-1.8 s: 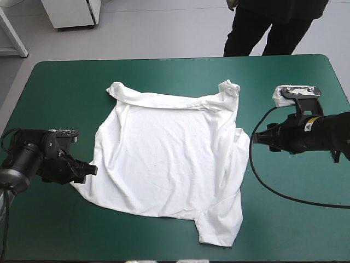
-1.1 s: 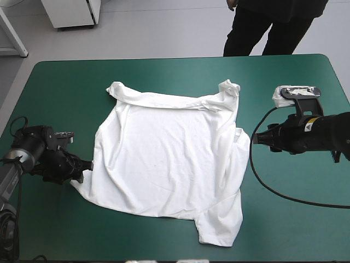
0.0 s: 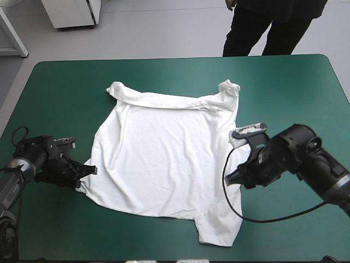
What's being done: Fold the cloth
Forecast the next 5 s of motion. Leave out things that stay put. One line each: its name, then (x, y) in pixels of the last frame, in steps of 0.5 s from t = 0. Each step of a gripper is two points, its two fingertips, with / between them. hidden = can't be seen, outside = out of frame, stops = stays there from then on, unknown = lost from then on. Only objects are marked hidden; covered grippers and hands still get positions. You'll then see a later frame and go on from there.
white T-shirt: (171, 158) (171, 158) (170, 158) (170, 154) (166, 115) (173, 94) (180, 105) (179, 123) (177, 140) (176, 144) (176, 148)
left gripper: (78, 187)/(75, 186) (78, 187)/(75, 186) (78, 187)/(75, 186) (77, 181)/(75, 180) (66, 105)/(64, 103) outside outside outside (68, 58)/(66, 56) (94, 74)/(92, 74) (110, 85)/(102, 85)
right gripper: (246, 187)/(266, 185) (235, 216)/(255, 213) (230, 218)/(242, 216) (228, 212)/(231, 211) (250, 123)/(253, 122) outside outside outside (256, 55)/(259, 55) (243, 77)/(246, 77) (242, 82)/(248, 83)

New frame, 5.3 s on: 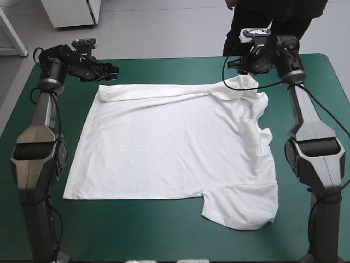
white T-shirt: (177, 148) (177, 148) (177, 148) (177, 148) (177, 148) (183, 147) (208, 144) (231, 137) (238, 132) stops
left gripper: (111, 79)/(94, 81) (96, 66)/(77, 68) (80, 77)/(60, 79) (72, 127)/(51, 129) (68, 170)/(45, 172) (66, 171)/(44, 173) (65, 171)/(43, 173) (65, 171)/(43, 173) (66, 170)/(43, 173) (65, 170)/(43, 173) (62, 171)/(40, 173)
right gripper: (242, 74)/(255, 75) (245, 73)/(262, 74) (261, 97)/(280, 98) (270, 137)/(288, 137) (268, 166)/(286, 166) (275, 165)/(286, 165) (311, 145)/(314, 145) (334, 113)/(337, 113) (331, 93)/(338, 95) (327, 87)/(343, 91) (320, 92)/(337, 96)

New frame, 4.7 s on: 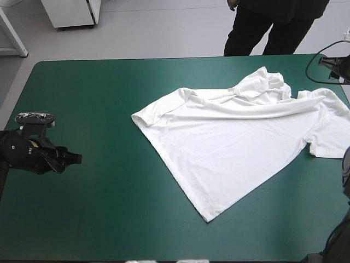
left gripper: (63, 170)/(41, 173) (61, 172)/(38, 173) (85, 163)/(63, 163) (114, 131)/(97, 132) (134, 113)/(121, 115) (140, 116)/(132, 116) (143, 121)/(140, 121) stops
right gripper: (332, 78)/(348, 82) (309, 104)/(328, 109) (275, 152)/(295, 155) (264, 169)/(283, 170) (268, 168)/(287, 169) (271, 167)/(290, 168) (267, 172)/(285, 171) (238, 199)/(255, 193) (210, 221)/(226, 212) (196, 226)/(212, 219) (201, 223)/(211, 219)

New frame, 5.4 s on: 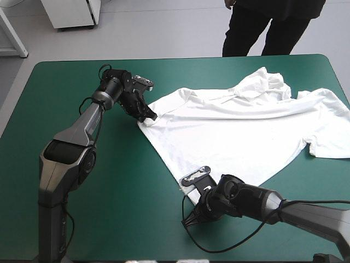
white T-shirt: (239, 132) (236, 124) (226, 115) (190, 104) (154, 94) (144, 102) (171, 50) (180, 55) (177, 74) (180, 87) (184, 105)
left gripper: (143, 121)/(140, 121) (133, 98)/(130, 98) (125, 80)/(122, 80) outside outside outside outside (135, 53)/(132, 53) (129, 61)/(127, 61) (132, 89)/(130, 89) (132, 131)/(130, 131)
right gripper: (208, 220)/(211, 219) (222, 189)/(225, 188) (232, 165)/(235, 164) outside outside outside outside (246, 52)/(249, 52) (243, 73)/(246, 73) (249, 113)/(252, 113) (260, 154)/(263, 154)

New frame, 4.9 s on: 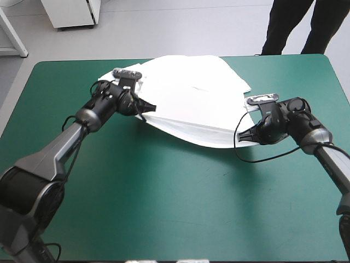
white T-shirt: (184, 99) (183, 122) (175, 146) (173, 159) (172, 163) stops
left gripper: (140, 116)/(138, 116) (109, 173)/(107, 173) (89, 225)/(87, 225) (89, 246)/(86, 246) (91, 241)/(69, 244) (84, 177)/(59, 180) (108, 131)/(88, 133) (117, 133)/(98, 132) (121, 138)/(104, 136) (120, 138)/(117, 136) (120, 138)/(117, 136)
right gripper: (259, 143)/(261, 143) (263, 185)/(266, 185) (265, 224)/(268, 224) (269, 242)/(273, 242) (274, 234)/(295, 237) (284, 171)/(308, 174) (269, 137)/(290, 138) (267, 135)/(288, 137) (267, 135)/(288, 137) (259, 129)/(278, 130) (234, 134)/(253, 131)

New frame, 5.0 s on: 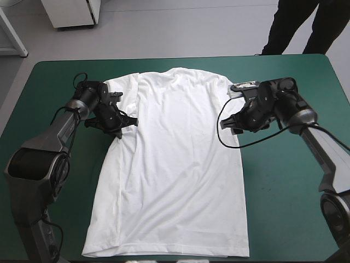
white T-shirt: (172, 163) (172, 163) (172, 163) (172, 162) (174, 145) (180, 121) (174, 89) (176, 87) (180, 91) (179, 98) (175, 104)
left gripper: (120, 138)/(117, 136) (120, 138)/(117, 136) (120, 137)/(117, 136) (119, 134)/(117, 133) (112, 103)/(109, 102) (97, 78)/(94, 78) (79, 57)/(77, 57) (90, 66)/(87, 66) (107, 82)/(104, 82) (114, 112)/(111, 111) (112, 136)/(109, 135)
right gripper: (235, 134)/(254, 131) (227, 135)/(244, 133) (227, 141)/(239, 139) (229, 137)/(232, 137) (236, 105)/(239, 104) (256, 74)/(259, 74) (272, 55)/(275, 55) (263, 62)/(266, 62) (248, 76)/(251, 75) (237, 105)/(240, 105) (234, 131)/(237, 130)

